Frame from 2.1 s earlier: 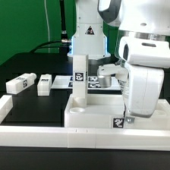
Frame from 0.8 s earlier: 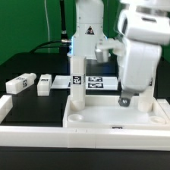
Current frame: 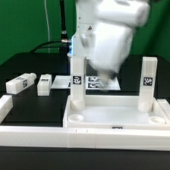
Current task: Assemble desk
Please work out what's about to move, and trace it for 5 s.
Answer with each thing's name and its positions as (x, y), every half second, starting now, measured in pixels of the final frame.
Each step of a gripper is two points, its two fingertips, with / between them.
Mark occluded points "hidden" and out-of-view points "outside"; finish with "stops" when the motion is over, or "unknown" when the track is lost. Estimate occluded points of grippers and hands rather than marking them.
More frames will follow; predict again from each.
gripper: (97, 78)/(105, 72) (80, 64)/(100, 61) (82, 60)/(106, 58) (80, 58)/(107, 54) (79, 58)/(106, 55) (79, 61)/(107, 58) (59, 80)/(87, 73) (48, 81)/(76, 73) (18, 77)/(47, 70) (12, 75)/(42, 69) (11, 77)/(40, 71)

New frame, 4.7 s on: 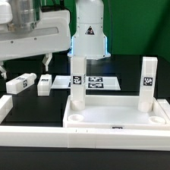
gripper: (10, 77)/(40, 71) (8, 76)/(38, 72) (18, 78)/(46, 74) (24, 79)/(49, 77) (25, 80)/(50, 77) (32, 80)/(56, 78) (26, 83)/(50, 80) (24, 87)/(48, 85) (24, 86)/(48, 84) (24, 88)/(48, 86) (27, 88)/(50, 87)

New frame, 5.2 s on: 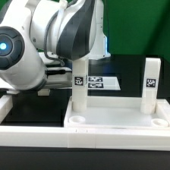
white desk leg: (45, 84) (40, 84) (35, 76) (31, 67) (31, 63) (28, 68) (25, 73) (24, 73) (26, 73) (74, 69) (79, 72)
gripper: (28, 88)/(50, 87) (33, 88)/(44, 88) (28, 82)/(39, 80) (24, 72)/(35, 68) (24, 66)/(36, 63) (20, 67)/(33, 63) (19, 63)/(33, 61) (13, 58)/(28, 57) (14, 58)/(30, 56) (64, 51)/(80, 50) (54, 51)/(71, 51)

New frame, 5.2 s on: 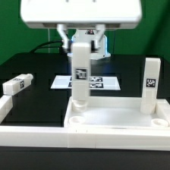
white desk leg: (81, 74) (101, 75) (122, 80) (143, 84) (161, 88) (166, 88) (167, 90) (164, 94) (163, 96) (162, 96) (160, 97)
gripper: (73, 51)/(90, 52) (93, 53)/(109, 52) (130, 59)/(146, 58) (133, 60)/(150, 59) (152, 66)/(168, 66) (160, 67)/outside (160, 67)/outside (157, 73)/outside (155, 75)/outside (146, 75)/outside (146, 62)/outside

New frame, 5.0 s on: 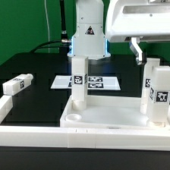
gripper: (146, 62)/outside (146, 63)/outside (145, 74)/outside (142, 75)/outside (152, 76)/(168, 75) (152, 75)/(168, 76) (153, 75)/(168, 78) (156, 75)/(167, 79) (149, 74)/outside (144, 76)/outside (144, 78)/outside

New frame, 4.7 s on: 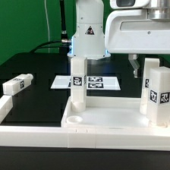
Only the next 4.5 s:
gripper: (143, 77)/outside (144, 78)/outside (150, 78)/outside (152, 78)/(168, 78) (151, 78)/(166, 80) (154, 77)/(165, 81) (147, 76)/outside (144, 77)/outside (145, 79)/outside (146, 80)/outside

